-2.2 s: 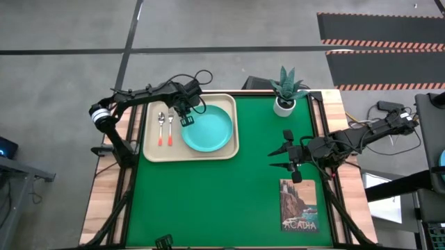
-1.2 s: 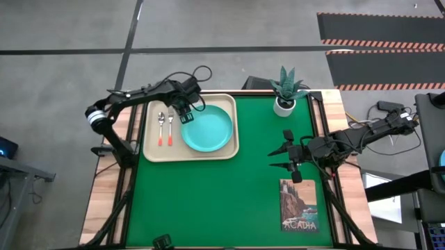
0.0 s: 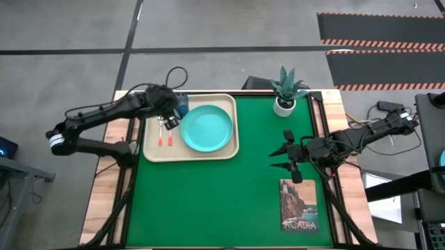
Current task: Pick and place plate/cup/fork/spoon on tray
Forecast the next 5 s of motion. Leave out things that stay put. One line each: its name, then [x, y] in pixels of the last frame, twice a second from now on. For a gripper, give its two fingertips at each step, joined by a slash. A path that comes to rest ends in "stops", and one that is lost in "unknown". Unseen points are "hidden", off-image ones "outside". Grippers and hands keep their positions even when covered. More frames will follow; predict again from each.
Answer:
left gripper: [173, 117]/[171, 105] [178, 118]/[172, 109] [179, 115]/[174, 110] [178, 126]/[175, 122] [179, 134]/[177, 131] [182, 132]/[180, 130] [185, 132]/[183, 129] [192, 136]/[190, 133] [204, 136]/[202, 134] stops

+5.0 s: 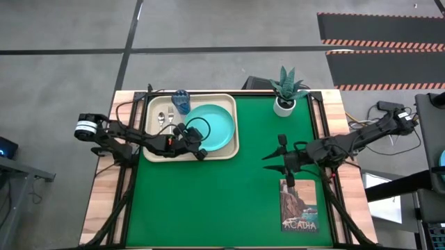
left gripper: [202, 138]/[201, 136] [203, 138]/[202, 136] [199, 137]/[197, 135] [185, 136]/[185, 134] [178, 134]/[177, 132] [178, 135]/[177, 133] [180, 137]/[180, 135] [182, 140]/[181, 138] [183, 142]/[183, 141] stops
right gripper: [261, 159]/[263, 167] [262, 162]/[263, 168] [265, 159]/[265, 162] [270, 145]/[270, 147] [275, 140]/[276, 143] [288, 139]/[288, 141] [292, 142]/[292, 143] stops

